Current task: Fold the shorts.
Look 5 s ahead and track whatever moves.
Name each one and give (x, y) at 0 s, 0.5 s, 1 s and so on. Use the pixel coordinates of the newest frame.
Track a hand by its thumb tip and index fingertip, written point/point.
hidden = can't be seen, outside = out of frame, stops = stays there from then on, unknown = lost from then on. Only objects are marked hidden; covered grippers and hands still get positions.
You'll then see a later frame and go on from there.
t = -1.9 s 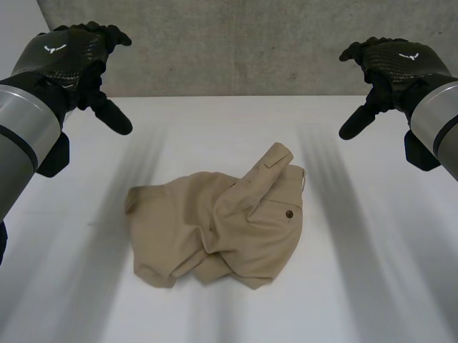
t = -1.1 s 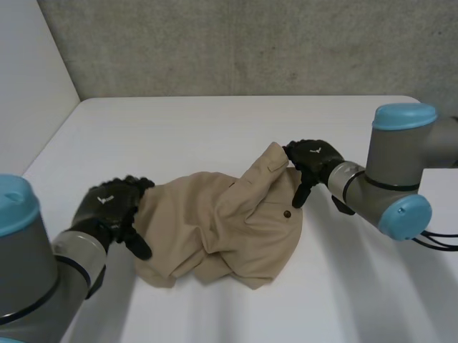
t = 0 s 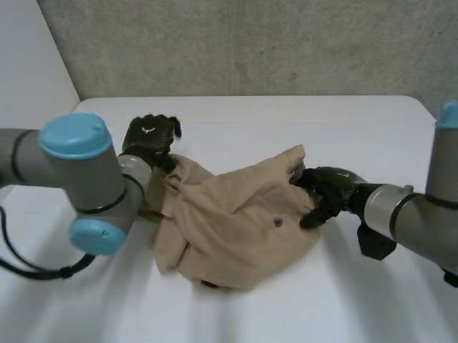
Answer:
khaki shorts: (229, 218) (235, 215) (235, 214) (228, 211) (221, 203) (216, 199) (215, 214) (214, 219) (208, 190) (202, 161) (198, 143)
left robot hand: (172, 166)/(178, 135) (145, 185)/(150, 111) (190, 302)/(202, 242) (192, 270)/(195, 234) (172, 221)/(172, 201) (151, 198)/(156, 175) (180, 253)/(183, 215) (194, 281)/(197, 233) (154, 200)/(161, 160) (113, 119)/(125, 88) (86, 58)/(102, 30)
right robot hand: (304, 224)/(293, 181) (360, 229)/(321, 167) (357, 243)/(318, 194) (327, 233)/(295, 194) (315, 202)/(295, 176) (322, 171)/(312, 152) (315, 185)/(302, 163) (312, 189)/(297, 166) (323, 157)/(309, 133) (335, 125)/(321, 101) (340, 104)/(326, 77)

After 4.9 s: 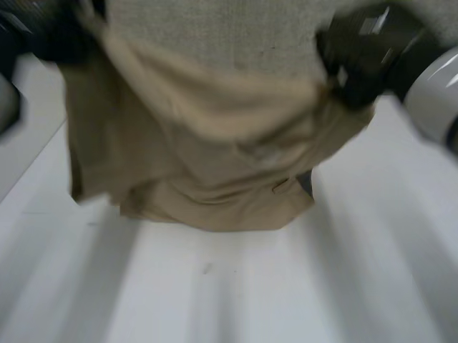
khaki shorts: (197, 137) (200, 168) (204, 199) (205, 211) (205, 211) (204, 209) (203, 208) (202, 207) (203, 205) (208, 206) (221, 211)
left robot hand: (80, 54)/(97, 30) (112, 74)/(122, 30) (143, 94)/(148, 29) (142, 188)/(154, 129) (151, 318)/(167, 257) (140, 306)/(153, 244) (138, 305)/(151, 243) (147, 311)/(159, 258) (146, 296)/(154, 258) (136, 270)/(142, 243) (129, 251)/(137, 228)
right robot hand: (343, 99)/(330, 75) (326, 122)/(310, 83) (308, 144)/(290, 92) (316, 234)/(290, 190) (310, 249)/(289, 219) (308, 242)/(288, 215) (303, 228)/(290, 210) (303, 223)/(295, 210) (304, 227)/(296, 214) (318, 225)/(308, 212) (357, 213)/(344, 200)

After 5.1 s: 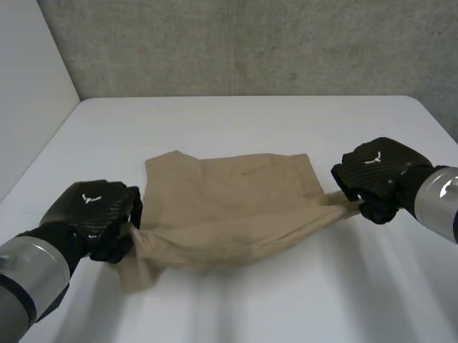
khaki shorts: (223, 212) (223, 218) (223, 224) (221, 204) (225, 119) (241, 168) (253, 232) (253, 239) (253, 237) (253, 237) (248, 235)
left robot hand: (127, 247)/(136, 225) (126, 246)/(134, 225) (125, 244)/(133, 225) (129, 226)/(138, 205) (131, 126)/(139, 102) (142, 210)/(153, 186) (137, 311)/(156, 285) (137, 238)/(159, 188) (167, 208)/(180, 180) (162, 200)/(170, 186) (160, 213)/(170, 199)
right robot hand: (364, 210)/(351, 197) (353, 234)/(332, 205) (343, 256)/(315, 215) (327, 203)/(314, 185) (329, 130)/(317, 105) (333, 207)/(319, 185) (376, 292)/(344, 264) (381, 292)/(346, 261) (376, 295)/(341, 264) (376, 292)/(342, 262) (374, 290)/(339, 257)

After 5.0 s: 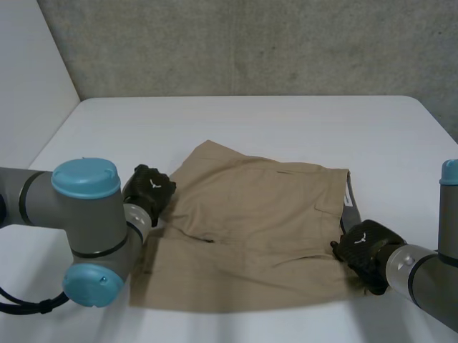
khaki shorts: (248, 235) (247, 235) (246, 234) (246, 234) (247, 234) (247, 234) (244, 232) (241, 230) (237, 227) (235, 224) (235, 199)
left robot hand: (160, 213)/(170, 199) (177, 183)/(187, 162) (191, 165)/(201, 142) (195, 162)/(203, 147) (202, 163)/(225, 124) (205, 164)/(217, 142) (191, 156)/(209, 125) (180, 175)/(203, 134) (178, 234)/(195, 200) (171, 259)/(183, 236) (141, 159)/(148, 141)
right robot hand: (374, 290)/(339, 257) (374, 290)/(339, 257) (374, 289)/(339, 256) (375, 289)/(339, 255) (377, 286)/(340, 253) (380, 281)/(346, 249) (380, 274)/(348, 242) (377, 262)/(347, 230) (372, 240)/(344, 208) (371, 227)/(344, 194) (357, 194)/(339, 167)

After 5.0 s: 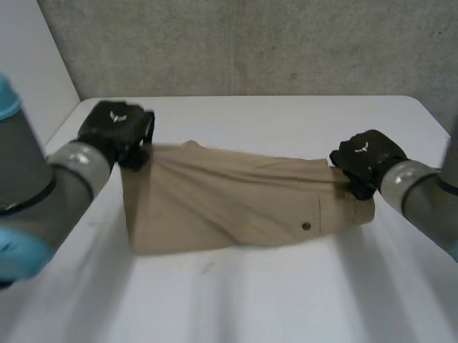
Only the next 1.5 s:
khaki shorts: (235, 199) (240, 179) (245, 184) (244, 185)
left robot hand: (141, 159)/(148, 141) (176, 148)/(184, 127) (170, 162)/(179, 103) (167, 195)/(177, 130)
right robot hand: (357, 194)/(339, 167) (322, 157)/(313, 138) (341, 183)/(328, 134) (348, 199)/(338, 170)

